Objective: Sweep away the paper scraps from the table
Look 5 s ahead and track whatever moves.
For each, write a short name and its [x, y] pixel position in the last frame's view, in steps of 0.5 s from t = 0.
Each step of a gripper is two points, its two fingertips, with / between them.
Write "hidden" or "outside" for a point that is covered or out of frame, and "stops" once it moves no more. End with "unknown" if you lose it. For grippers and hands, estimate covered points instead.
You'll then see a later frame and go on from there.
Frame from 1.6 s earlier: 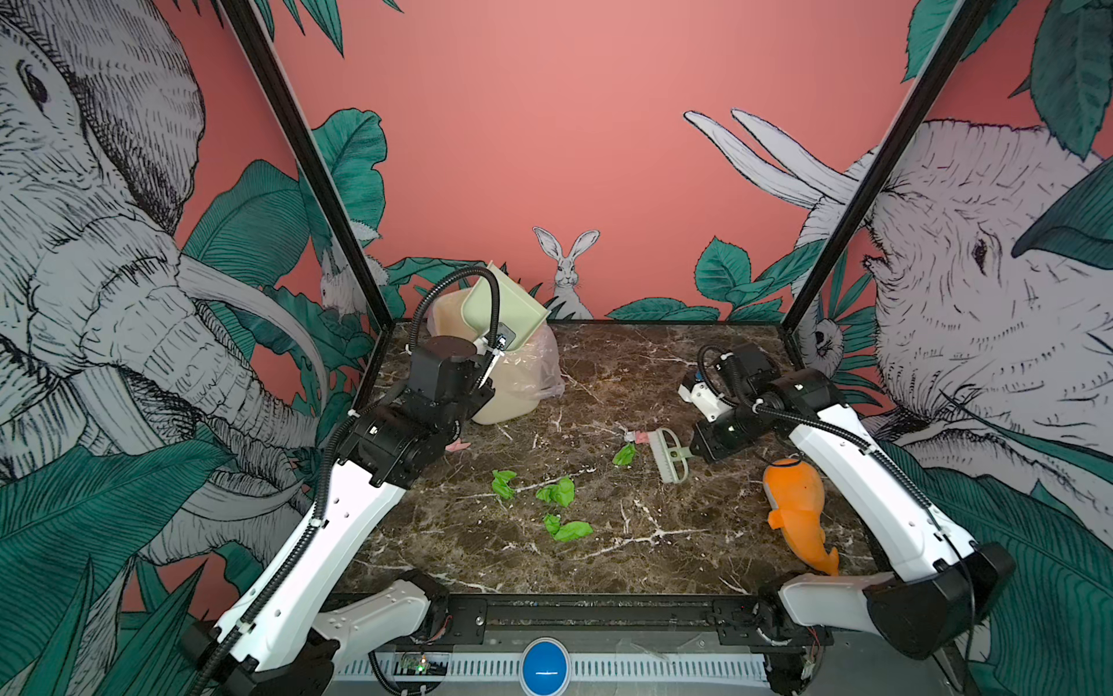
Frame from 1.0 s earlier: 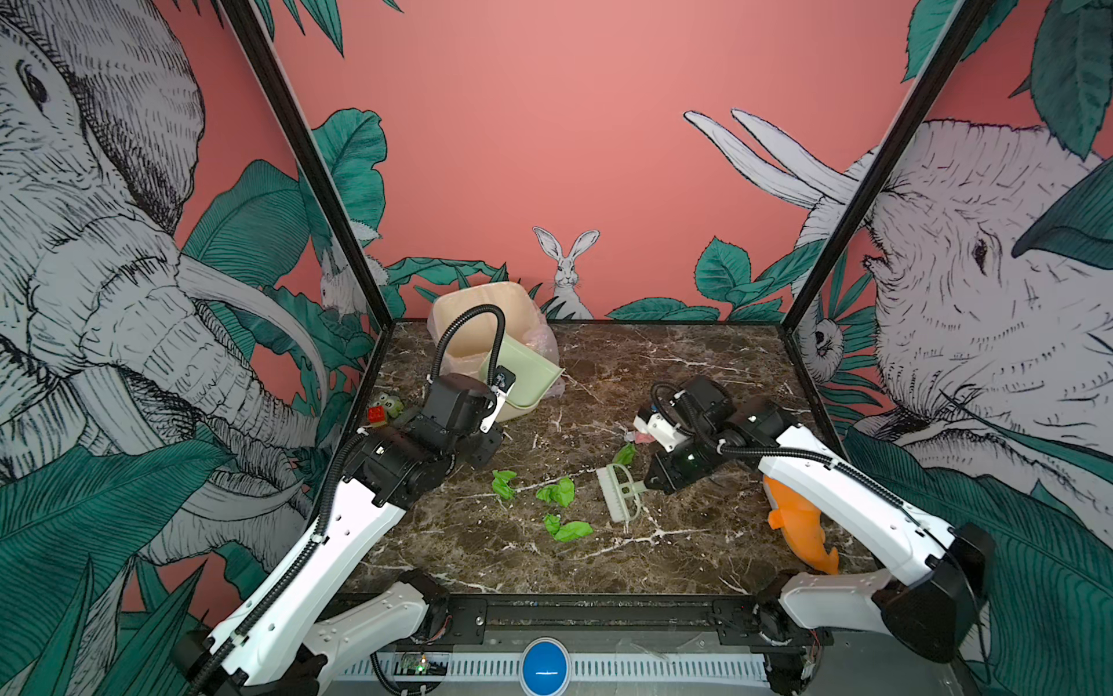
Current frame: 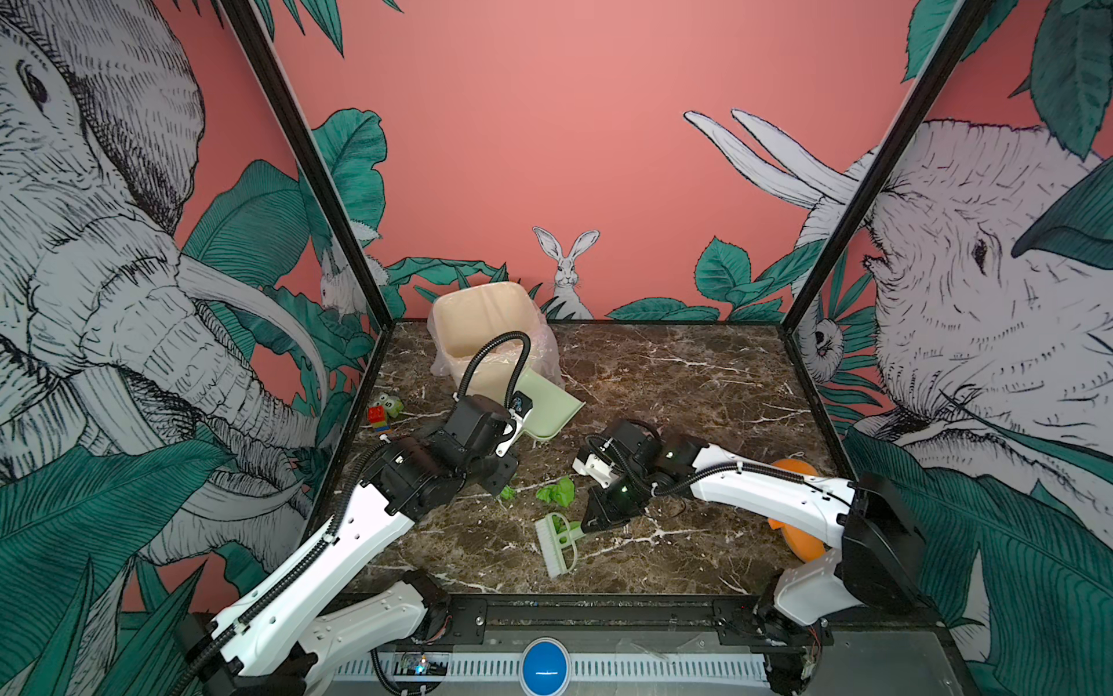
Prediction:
pale green dustpan: [541, 409] [550, 420] [560, 431] [568, 439] [581, 459] [595, 481] [606, 513] [616, 539] [621, 541] stops
pale green hand brush: [562, 543] [586, 531] [610, 518] [612, 503] [641, 506] [678, 511] [698, 501] [705, 489] [691, 486] [688, 492] [682, 496]
long green paper scrap: [569, 532] [590, 526] [611, 519] [621, 512] [637, 511] [655, 510] stops
robot's left gripper: [504, 449]/[509, 453] [512, 455]/[517, 459] [521, 471]/[526, 475] [523, 473]/[528, 478] [529, 481]/[533, 485] [548, 503]/[551, 508] [563, 539]/[566, 545] [571, 551]/[574, 557] [577, 551]/[580, 557] stops
robot's right gripper: [585, 529]/[586, 529] [638, 522]/[639, 522] [660, 512]/[661, 511] [629, 495]/[630, 495] [661, 504]/[662, 504] [701, 506]/[702, 506] [722, 495]/[723, 495] [715, 478]/[716, 477] [698, 477]/[699, 476] [694, 480]/[695, 479] [690, 481]/[691, 481]

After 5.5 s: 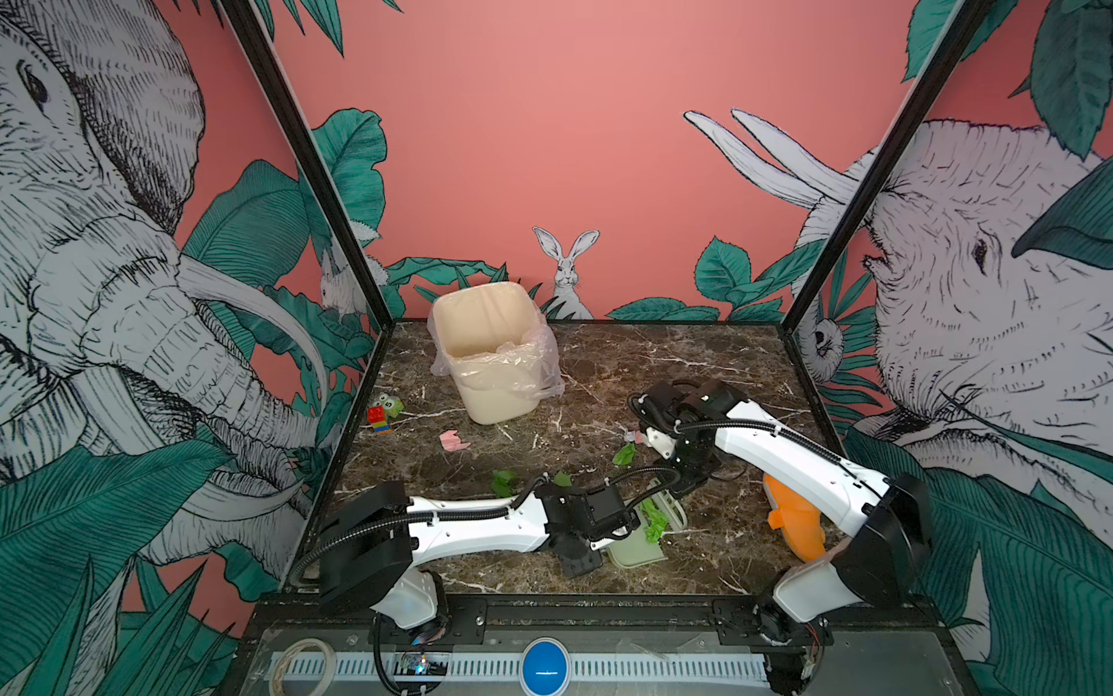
pale green dustpan: [630, 541] [631, 543] [631, 543] [631, 543] [631, 516] [631, 487] [605, 429] [561, 368] [506, 330] [470, 309] [472, 310]
pale green hand brush: [670, 506] [661, 510] [657, 517] [652, 525] [668, 510] [686, 494] [678, 492] [665, 486] stops
long green paper scrap: [654, 520] [638, 535] [633, 540] [630, 544] [630, 519] [631, 491] [603, 434] [558, 378] [507, 340] [473, 315] hidden
robot's left gripper: [583, 550]/[585, 556] [586, 549]/[588, 555] [585, 550]/[587, 556] [584, 549]/[586, 555] [582, 539]/[584, 544] [583, 510]/[586, 516] [567, 468]/[571, 473] [519, 414]/[524, 418] [463, 369]/[469, 371] [442, 347]/[448, 349] [435, 351]/[441, 354]
robot's right gripper: [675, 493]/[676, 492] [669, 495]/[670, 494] [668, 504]/[669, 503] [658, 509]/[659, 508] [687, 491]/[689, 491] [703, 488]/[705, 487] [696, 485]/[697, 485] [683, 478]/[684, 478] stops

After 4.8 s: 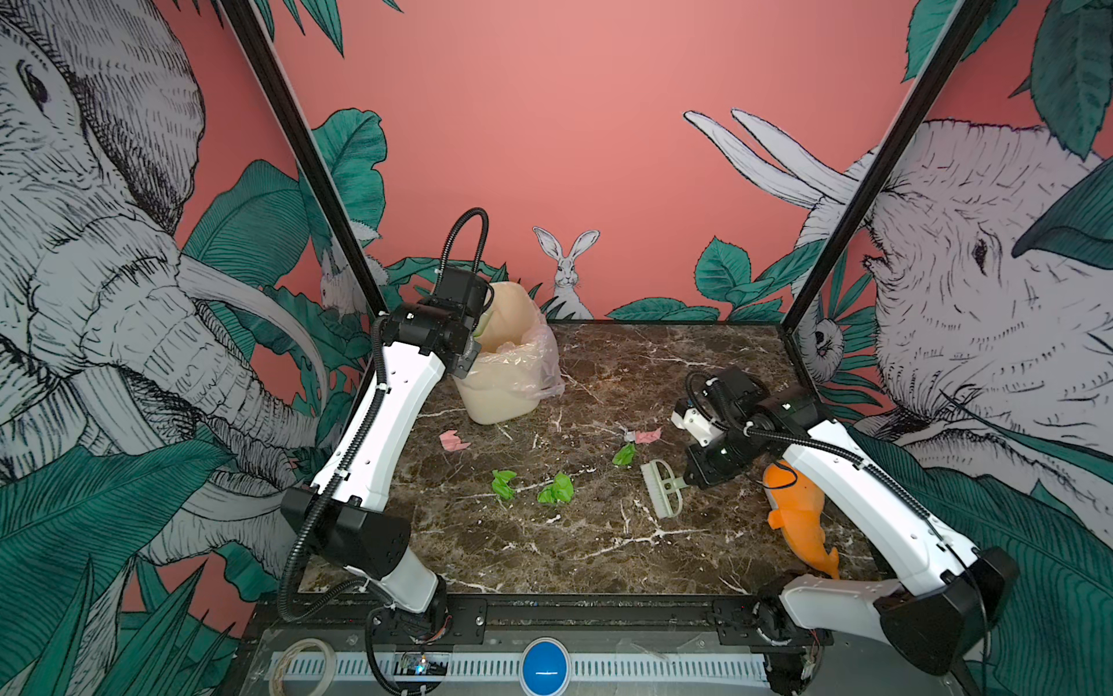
pale green dustpan: [475, 313] [468, 304] [475, 304] [480, 296] [498, 319] [526, 349] [546, 365] [561, 399] [575, 463] [586, 511] [592, 535]
pale green hand brush: [666, 487] [666, 489] [666, 490] [618, 491] [562, 481] [561, 484] [610, 512] [628, 498] [673, 498] [677, 502] [668, 497]
crumpled green paper scrap: [556, 492] [556, 492] [556, 492] [556, 492] [557, 492] [570, 495] [614, 512] [630, 513] stops
robot's left gripper: [437, 351]/[443, 354] [445, 346]/[448, 350] [451, 337]/[454, 343] [453, 339]/[457, 344] [473, 376]/[479, 379] [490, 391]/[495, 394] [505, 405]/[510, 408] [517, 422]/[522, 426] [533, 492]/[537, 496] [547, 538]/[550, 543] [553, 553]/[556, 557]
robot's right gripper: [686, 480]/[687, 480] [686, 481]/[687, 481] [687, 483]/[688, 483] [656, 482]/[657, 482] [577, 472]/[577, 472] [576, 483]/[577, 483] [634, 510]/[635, 511] [643, 496]/[644, 496] [690, 494]/[691, 494] [692, 499]/[693, 498] [678, 490]/[679, 489]

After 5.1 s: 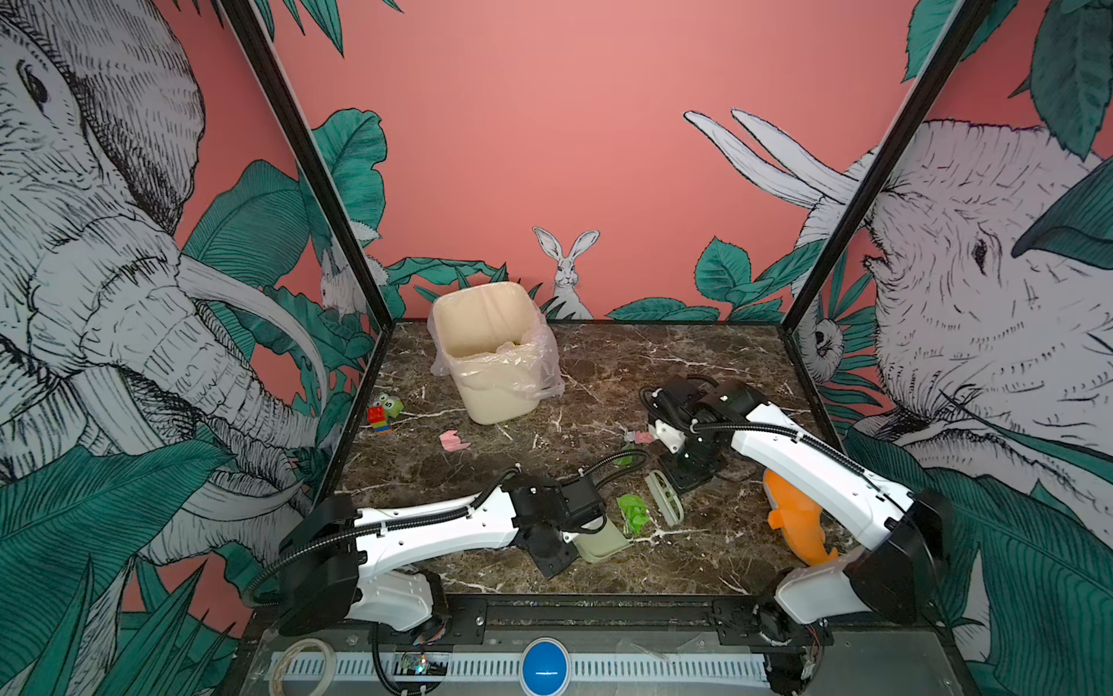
pale green dustpan: [593, 538] [604, 534] [605, 536] [606, 537] [607, 527] [608, 501] [612, 459] [604, 429] [555, 387] [505, 345] [488, 327]
pale green hand brush: [666, 496] [661, 492] [656, 491] [638, 504] [638, 491] [655, 462] [666, 459] stops
crumpled green paper scrap: [633, 512] [633, 512] [633, 512] [624, 523] [611, 522] [607, 497] [608, 453] [599, 427] [553, 390] [508, 354] hidden
robot's left gripper: [553, 554]/[556, 559] [561, 553]/[564, 558] [562, 553]/[565, 558] [562, 553]/[565, 558] [565, 547]/[568, 552] [559, 528]/[562, 533] [565, 493]/[569, 498] [560, 472]/[564, 477] [515, 422]/[520, 426] [473, 391]/[479, 393] [445, 363]/[451, 365]
robot's right gripper: [676, 487]/[677, 487] [668, 483]/[669, 482] [662, 477]/[663, 477] [640, 492]/[641, 492] [647, 485]/[648, 484] [676, 457]/[677, 456] [684, 457]/[685, 456] [682, 453]/[683, 453] [686, 451]/[687, 450] stops

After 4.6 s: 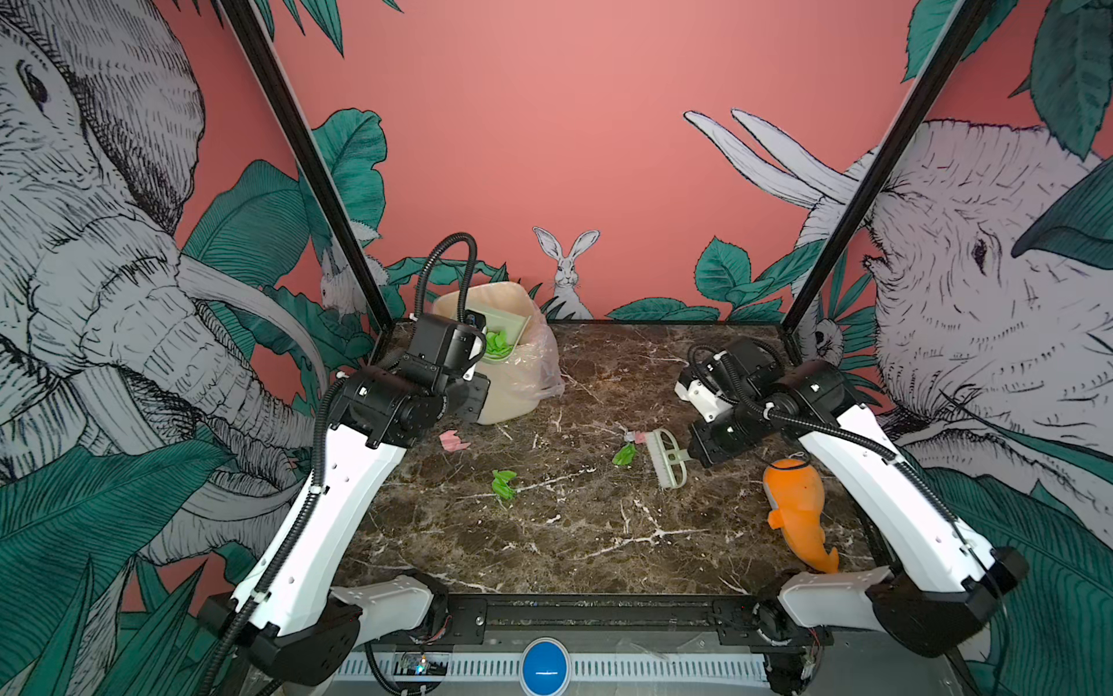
pale green dustpan: [492, 334] [486, 324] [479, 315] [471, 307] [477, 313] [473, 311] [480, 300] [516, 346] [551, 394] [569, 440] [576, 464]
pale green hand brush: [671, 458] [672, 461] [673, 465] [671, 466] [671, 467] [670, 470] [671, 470] [680, 469] [689, 467] [687, 451] [677, 427]
robot's left gripper: [462, 383]/[468, 385] [445, 361]/[451, 363] [440, 351]/[445, 354] [444, 345]/[447, 349] [451, 342]/[454, 347] [446, 338]/[448, 343] [447, 321]/[451, 325] [481, 365]/[487, 369] [517, 439]/[522, 443] [535, 478]/[539, 481] [543, 497]/[547, 500]
robot's right gripper: [690, 453]/[691, 453] [692, 456]/[693, 456] [693, 459]/[694, 459] [692, 460]/[693, 460] [692, 460]/[693, 460] [688, 461]/[689, 461] [689, 461]/[690, 460] [697, 458]/[699, 458] [708, 461]/[709, 461] [695, 447]/[696, 447] [683, 417]/[684, 417]

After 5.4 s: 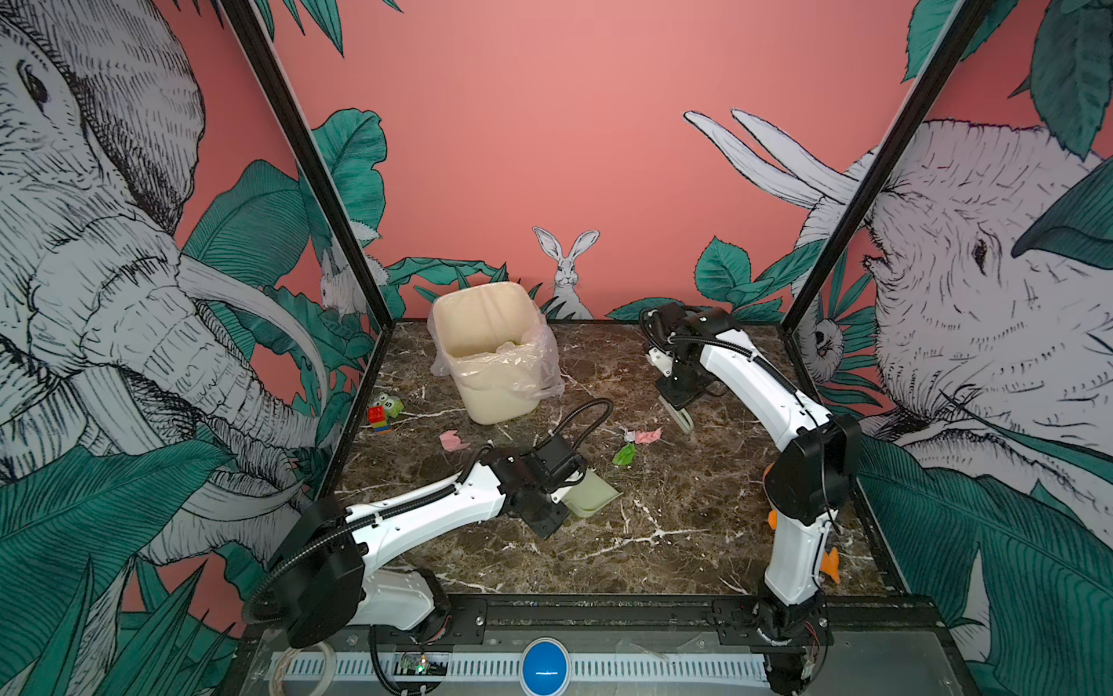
pale green hand brush: [678, 411] [680, 412] [669, 418] [651, 424] [654, 420] [650, 426] [646, 427] [645, 419] [637, 421] [623, 452] [637, 435]
pink paper scrap: [643, 437] [643, 437] [639, 438] [628, 443] [624, 444] [623, 445] [620, 447] [615, 450] [614, 451] [602, 456] [603, 458]
robot's right gripper: [682, 401]/[683, 401] [680, 402]/[681, 402] [667, 405]/[668, 404] [648, 415]/[648, 415] [654, 406]/[655, 405] [646, 417]/[647, 417] [631, 439]/[632, 438] [643, 417]/[644, 416] [633, 412]/[634, 411] [624, 441]/[625, 440] [636, 423]/[636, 422]

